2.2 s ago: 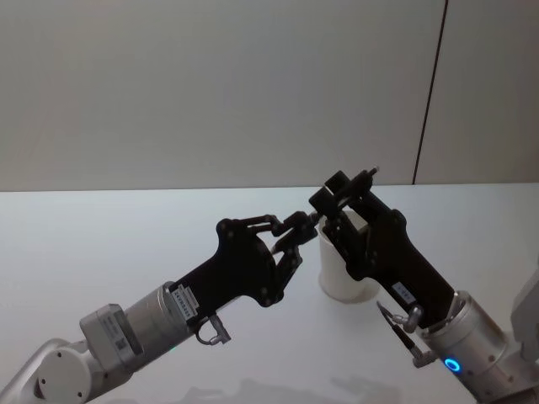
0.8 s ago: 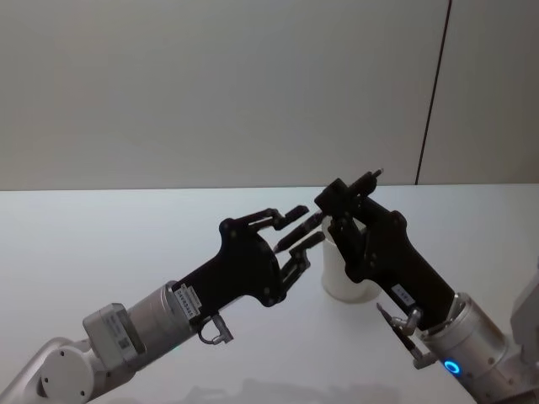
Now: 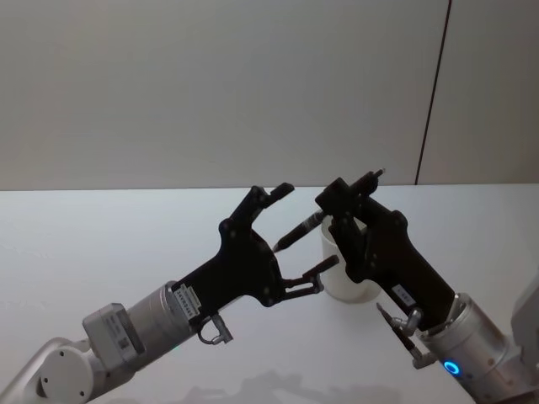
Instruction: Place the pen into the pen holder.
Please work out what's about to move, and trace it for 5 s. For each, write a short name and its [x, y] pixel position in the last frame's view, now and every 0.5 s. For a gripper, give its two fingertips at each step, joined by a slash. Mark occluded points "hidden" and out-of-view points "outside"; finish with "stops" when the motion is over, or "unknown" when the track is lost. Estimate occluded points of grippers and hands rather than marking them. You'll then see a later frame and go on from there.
black pen: [328, 211] [339, 207] [376, 195] [412, 181] [422, 176] [416, 179] [410, 182] [393, 182] [376, 192] [360, 218] [344, 243]
black marker with red end: hidden [344, 250] [344, 250] [344, 250] [344, 250] [344, 250] [344, 250] [344, 250] [343, 247] [340, 240] [337, 234]
right gripper: [323, 196]/[335, 183] [332, 194]/[344, 181] [366, 183]/[378, 171] [401, 168]/[415, 157] [412, 163]/[427, 153] [407, 166]/[422, 156] [403, 169]/[416, 160] [385, 169]/[398, 160] [369, 171]/[386, 161] [355, 177]/[384, 161] [341, 184]/[383, 162]

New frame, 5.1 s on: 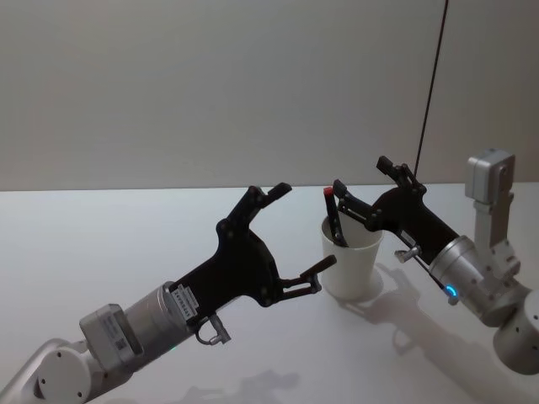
left gripper: [289, 187]/[334, 258] [290, 187]/[335, 258] [291, 187]/[336, 258] [291, 187]/[337, 258] [289, 182]/[335, 252] [287, 177]/[333, 245] [283, 173]/[330, 237] [276, 170]/[325, 222] [269, 167]/[321, 208] [252, 177]/[307, 209] [233, 186]/[289, 214]
right gripper: [338, 185]/[382, 162] [351, 186]/[400, 162] [365, 187]/[418, 162] [378, 189]/[435, 162] [386, 195]/[444, 170] [393, 202]/[453, 178] [401, 211]/[461, 188] [407, 225]/[467, 205] [414, 239]/[473, 221] stops

